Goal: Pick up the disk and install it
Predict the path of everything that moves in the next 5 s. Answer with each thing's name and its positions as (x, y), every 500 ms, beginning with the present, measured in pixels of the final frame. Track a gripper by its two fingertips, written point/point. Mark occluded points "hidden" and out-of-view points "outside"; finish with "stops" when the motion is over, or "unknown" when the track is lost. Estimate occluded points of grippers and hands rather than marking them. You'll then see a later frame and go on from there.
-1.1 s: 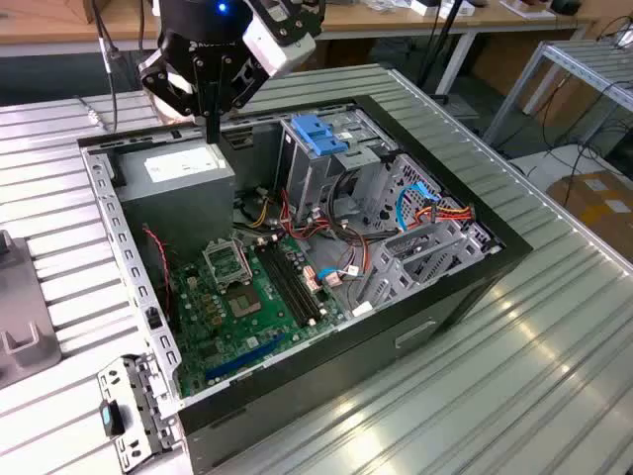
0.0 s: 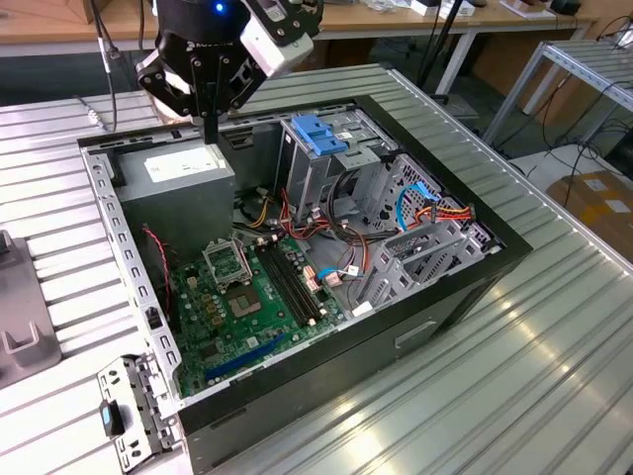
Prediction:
gripper: (210, 142)/(210, 142) (210, 142)/(210, 142) (207, 143)/(207, 143) (206, 144)/(205, 144) (204, 144)/(204, 144) (203, 144)/(203, 144) (202, 144)/(202, 145) (202, 145)/(202, 145) (200, 145)/(200, 145) stops

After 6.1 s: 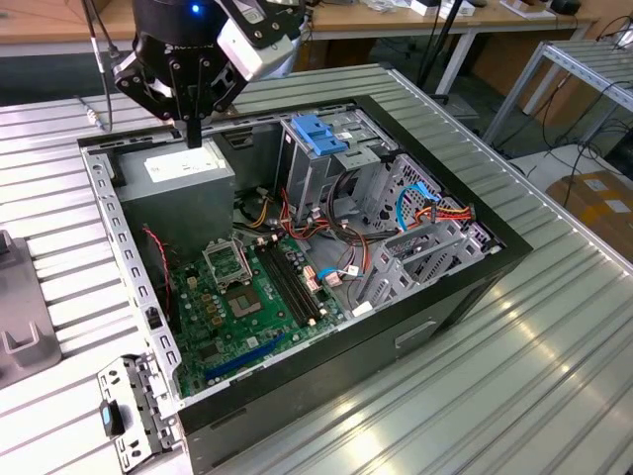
gripper: (194, 146)/(194, 146) (193, 146)/(193, 146) (191, 147)/(191, 147) (189, 147)/(189, 147) (188, 147)/(187, 148) (186, 148)/(186, 148) (184, 148)/(184, 148) stops

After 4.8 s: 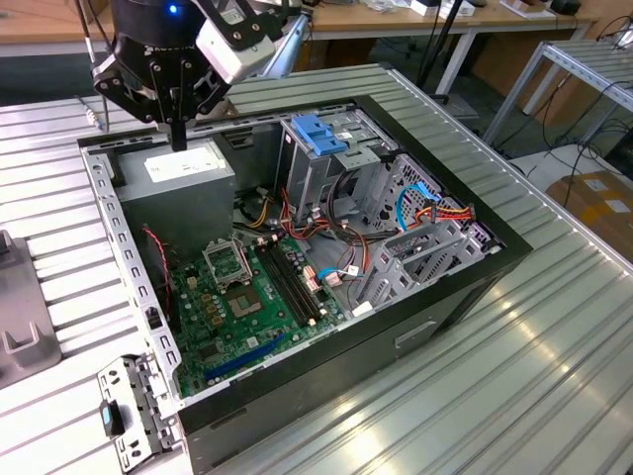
gripper: (179, 149)/(179, 149) (178, 150)/(178, 150) (178, 150)/(177, 150) (176, 150)/(176, 150) (175, 150)/(175, 150) (173, 150)/(173, 151) (171, 151)/(171, 151) (169, 151)/(169, 151) stops

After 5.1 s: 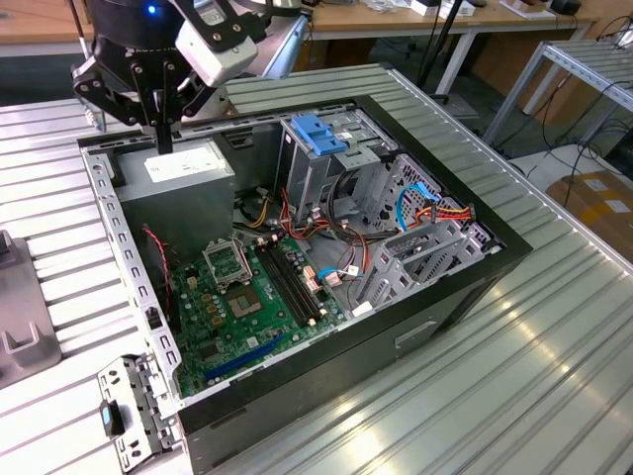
gripper: (165, 152)/(165, 152) (164, 152)/(163, 152) (162, 153)/(162, 153) (160, 153)/(160, 153) (159, 153)/(159, 153) (157, 154)/(157, 154) (155, 154)/(155, 154) (154, 155)/(153, 155) stops

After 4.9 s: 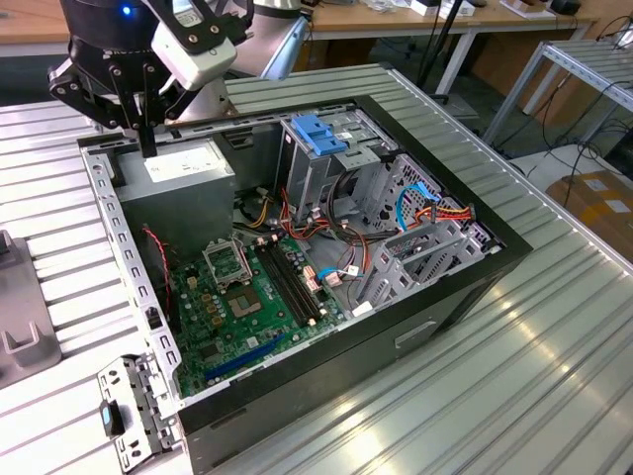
gripper: (150, 156)/(149, 156) (149, 156)/(148, 156) (146, 157)/(146, 157) (145, 157)/(145, 157) (145, 157)/(145, 157) (143, 157)/(143, 157) (139, 158)/(139, 158) (136, 158)/(136, 158) stops

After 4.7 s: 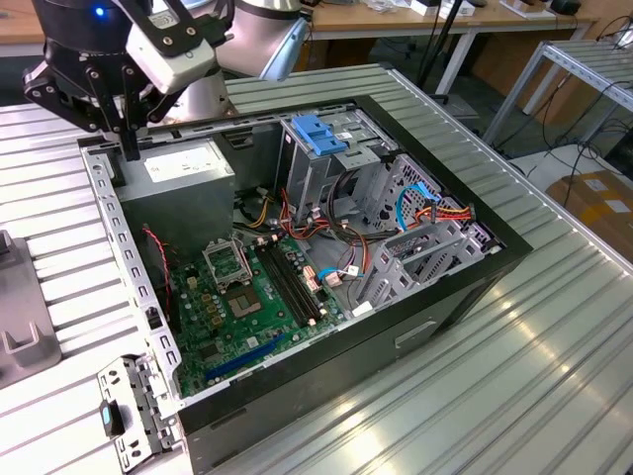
gripper: (133, 159)/(133, 159) (131, 159)/(131, 159) (130, 160)/(130, 160) (128, 160)/(128, 160) (118, 162)/(117, 162) (115, 163)/(114, 163) (113, 163)/(113, 163) stops

